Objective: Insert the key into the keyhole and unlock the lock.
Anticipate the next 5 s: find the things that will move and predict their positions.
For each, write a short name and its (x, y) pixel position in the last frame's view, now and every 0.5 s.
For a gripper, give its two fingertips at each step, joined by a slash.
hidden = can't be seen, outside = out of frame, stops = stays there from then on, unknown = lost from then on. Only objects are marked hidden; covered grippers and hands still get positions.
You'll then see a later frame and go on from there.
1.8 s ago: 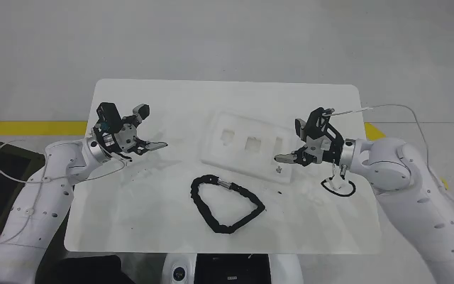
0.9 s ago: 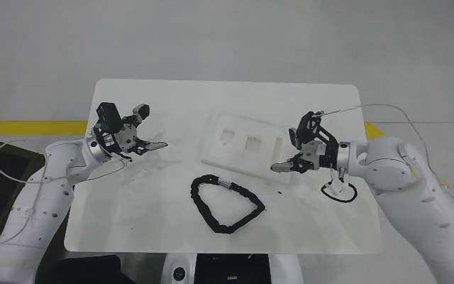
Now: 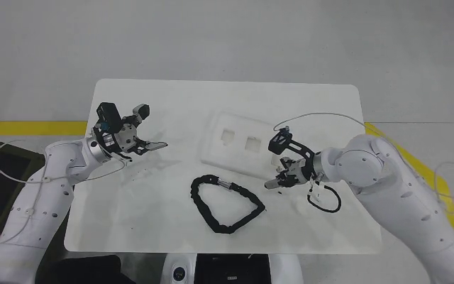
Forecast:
small silver key: (279, 170) (279, 170) (282, 166) (285, 163) (290, 157) (291, 150) (290, 144) stops
white foam tray: (250, 146) (250, 146) (251, 144) (253, 143) (256, 141) stops
robot's left gripper: (147, 105)/(167, 146) (147, 105)/(167, 146) (147, 105)/(167, 146) (147, 105)/(167, 146) (147, 105)/(167, 146) (147, 105)/(167, 146) (147, 105)/(167, 146) (147, 105)/(167, 146) (183, 130)/(191, 178) (218, 167)/(210, 217) (225, 169)/(210, 214)
robot's right gripper: (264, 188)/(282, 167) (268, 181)/(281, 169) (274, 174)/(280, 169) (281, 166)/(281, 165) (291, 159)/(291, 159) (290, 148)/(291, 148) (292, 145)/(292, 145) stops

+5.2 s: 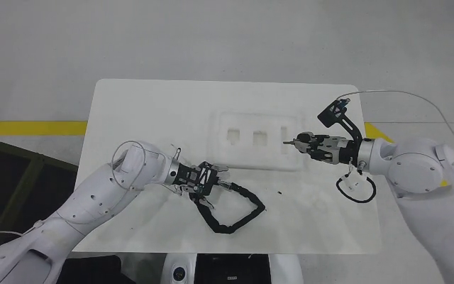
small silver key: (290, 143) (290, 143) (290, 143) (290, 143) (290, 143) (290, 143) (277, 152) (265, 162) (252, 171) (238, 171) (228, 170)
black chain lock: (226, 203) (226, 203) (226, 203) (226, 203) (226, 203) (226, 203) (225, 199) (225, 194) (224, 190) stops
robot's left gripper: (227, 165)/(212, 209) (229, 167)/(210, 207) (228, 170)/(210, 206) (227, 177)/(218, 198) (226, 175)/(219, 194) (226, 182)/(226, 183) (226, 166)/(226, 167) (223, 164)/(223, 166) stops
robot's right gripper: (293, 144)/(293, 144) (293, 144)/(293, 144) (293, 144)/(293, 144) (293, 144)/(293, 144) (293, 144)/(293, 144) (293, 144)/(293, 144) (292, 144)/(292, 143) (278, 154)/(278, 153) (256, 173)/(256, 172) (235, 176)/(235, 176) (229, 171)/(230, 171)

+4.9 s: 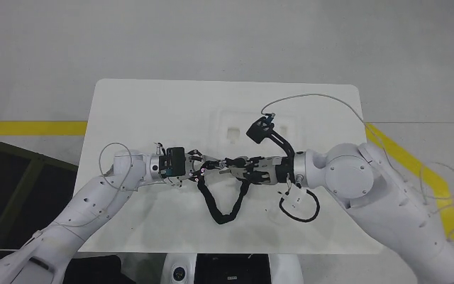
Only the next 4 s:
small silver key: (227, 171) (230, 165) (231, 164) (230, 162) (229, 162) (228, 164) (225, 166) (222, 167) (221, 167)
robot's right gripper: (230, 172)/(230, 171) (231, 166)/(232, 166) (232, 165)/(233, 164) (232, 163)/(233, 162) (231, 163)/(232, 163) (230, 166)/(230, 166) (228, 170)/(228, 169) (224, 173)/(224, 172) (221, 171)/(222, 170)

